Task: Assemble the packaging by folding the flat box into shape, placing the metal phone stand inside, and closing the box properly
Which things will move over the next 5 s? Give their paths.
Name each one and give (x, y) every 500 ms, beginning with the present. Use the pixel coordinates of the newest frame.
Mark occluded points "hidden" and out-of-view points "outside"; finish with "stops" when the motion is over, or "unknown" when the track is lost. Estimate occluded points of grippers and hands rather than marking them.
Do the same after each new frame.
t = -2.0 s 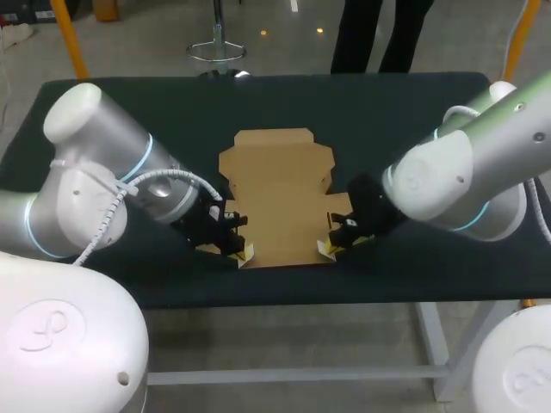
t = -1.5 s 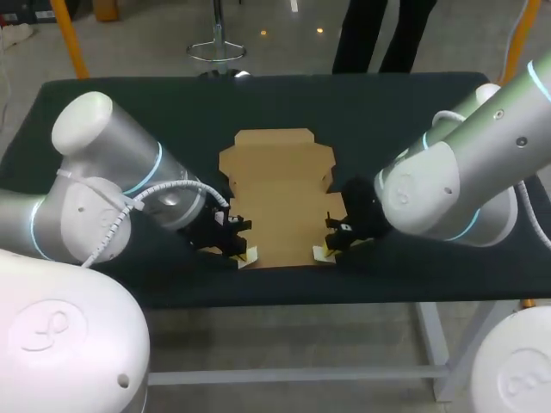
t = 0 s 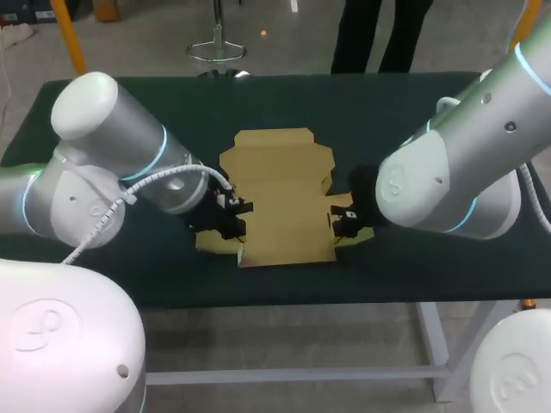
robot's left gripper: (240, 236) (227, 210) (216, 188) (202, 163) (191, 138) (185, 124) (180, 120) stops
robot's right gripper: (339, 237) (360, 214) (371, 190) (372, 169) (371, 155) (360, 147) (352, 149) (341, 154) (333, 153) (326, 156) (323, 154)

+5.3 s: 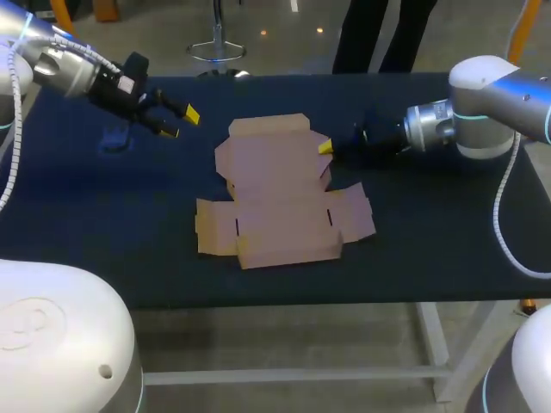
brown cardboard box: (282, 194) (283, 191) (284, 188) (283, 181) (281, 172) (280, 162) (278, 155) (275, 150) (271, 145) (269, 141) (268, 139)
robot's left gripper: (181, 124) (182, 127) (182, 129) (185, 122) (195, 115) (212, 113) (223, 109) (233, 106) (239, 105) stops
robot's right gripper: (325, 152) (328, 145) (332, 146) (336, 135) (337, 123) (334, 116) (330, 110) (328, 106) (325, 101) (323, 98) (322, 98)

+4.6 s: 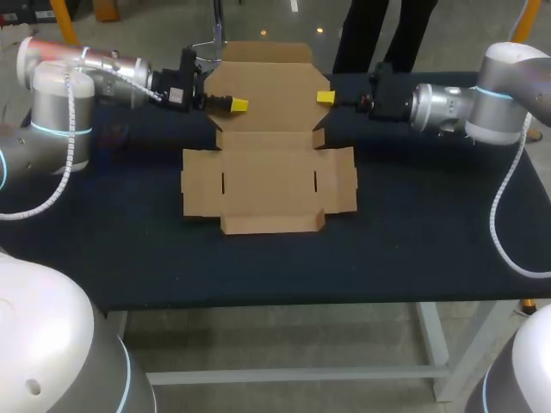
brown cardboard box: (269, 141) (268, 139) (267, 132) (269, 127) (271, 122) (272, 118) (275, 114) (279, 107) (281, 103) (277, 106) (274, 109)
robot's left gripper: (241, 103) (239, 101) (238, 96) (239, 89) (241, 82) (241, 82) (244, 76) (247, 72) (249, 70) (244, 79) (244, 78)
robot's right gripper: (323, 98) (322, 97) (336, 93) (362, 103) (376, 120) (377, 122) (373, 128) (382, 148) (381, 160) (372, 168) (355, 173)

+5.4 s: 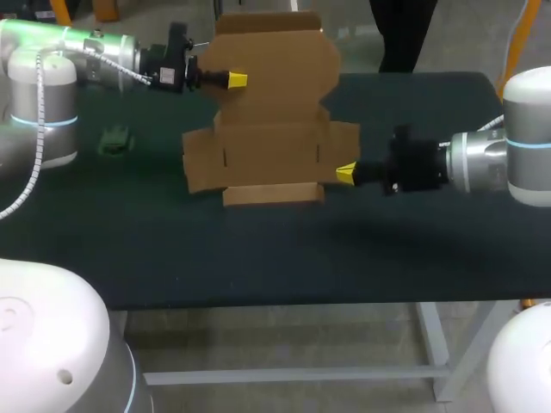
robot's left gripper: (239, 79) (240, 89) (240, 88) (240, 88) (238, 91) stops
robot's right gripper: (345, 173) (332, 173) (329, 175) (311, 178) (303, 184) (294, 188) (284, 189) (277, 190) (274, 194) stops

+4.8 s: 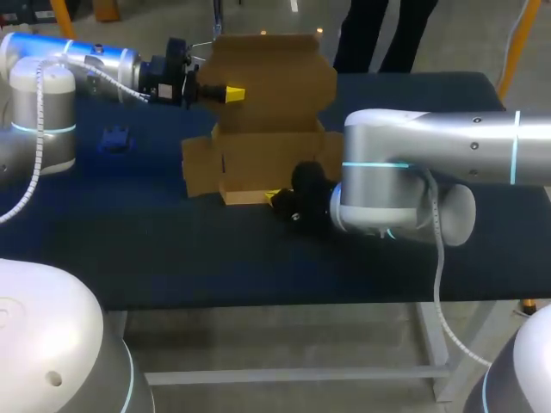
brown cardboard box: (268, 122) (268, 122) (268, 122) (268, 124) (269, 128) (270, 133) (271, 138) (271, 142) stops
robot's left gripper: (237, 92) (237, 92) (237, 92) (237, 94) (239, 103) (240, 114) (241, 123) (240, 130) stops

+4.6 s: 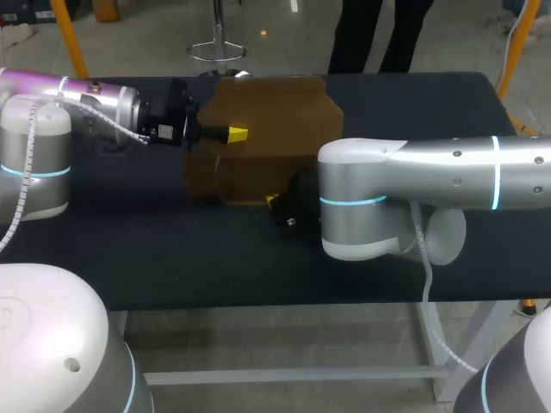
robot's right gripper: (274, 200) (274, 200) (274, 200) (273, 201) (280, 204) (295, 212) (317, 222) (349, 224) (377, 215) (388, 201) (376, 183)

